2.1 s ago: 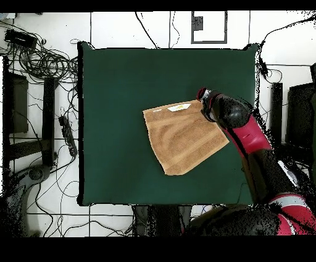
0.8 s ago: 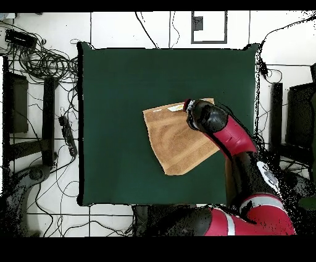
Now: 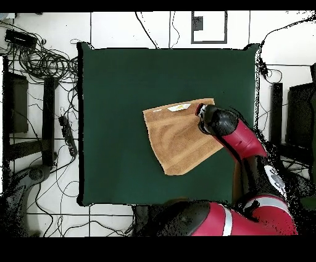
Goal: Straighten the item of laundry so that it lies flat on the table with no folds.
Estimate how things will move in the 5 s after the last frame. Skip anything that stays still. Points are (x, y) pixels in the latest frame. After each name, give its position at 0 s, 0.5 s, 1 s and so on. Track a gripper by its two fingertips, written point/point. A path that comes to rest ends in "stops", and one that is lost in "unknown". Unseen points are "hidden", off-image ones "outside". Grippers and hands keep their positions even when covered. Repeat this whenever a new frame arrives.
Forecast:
tan towel: (185, 133) (185, 133) (186, 133) (186, 132) (187, 131) (187, 129) (187, 125) (187, 122) (187, 120) stops
gripper: (207, 111)/(207, 111) (210, 112)/(210, 112) (211, 110)/(211, 110) (211, 109)/(211, 109) (212, 106)/(212, 106) (212, 100)/(212, 100) (211, 93)/(211, 93) (208, 86)/(208, 86) (203, 81)/(203, 81) (200, 79)/(200, 79) (192, 75)/(199, 78)

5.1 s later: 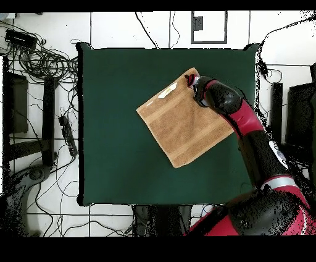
gripper: (189, 75)/(196, 78) (189, 79)/(197, 82) (194, 94)/(203, 96) (202, 98)/(212, 100) (207, 96)/(217, 99) (215, 97)/(225, 100) (220, 99)/(230, 102) (223, 99)/(233, 101) (227, 100)/(237, 103) (228, 99)/(238, 102) (223, 99)/(233, 103)

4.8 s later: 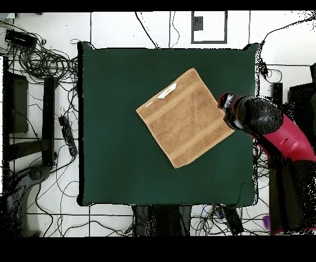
gripper: (226, 98)/(235, 102) (219, 100)/(228, 105) (218, 103)/(226, 108) (218, 107)/(226, 113) (217, 112)/(225, 118) (216, 113)/(224, 119) (219, 112)/(226, 117) (215, 115)/(222, 121) stops

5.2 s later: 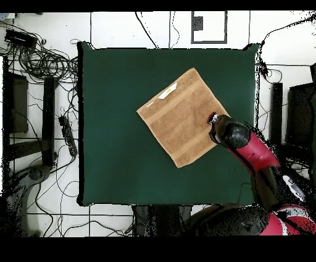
tan towel: (187, 118) (189, 118) (193, 116) (196, 115) stops
gripper: (215, 116)/(223, 121) (218, 113)/(226, 117) (223, 108)/(230, 112) (225, 106)/(232, 110) (227, 108)/(227, 108) (227, 108)/(227, 108) (223, 106)/(231, 110) (223, 106)/(232, 110) (224, 104)/(233, 109) (222, 102)/(231, 107) (218, 100)/(227, 106)

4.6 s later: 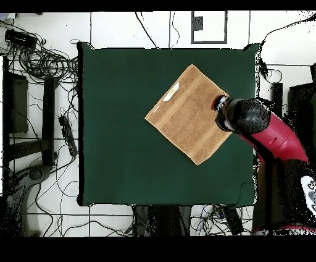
gripper: (222, 102)/(231, 107) (218, 100)/(227, 106) (213, 104)/(220, 111) (204, 102)/(211, 109) (204, 104)/(210, 112) (212, 109)/(219, 117) (215, 117)/(221, 125) (210, 122)/(216, 131) (203, 124)/(208, 133) stops

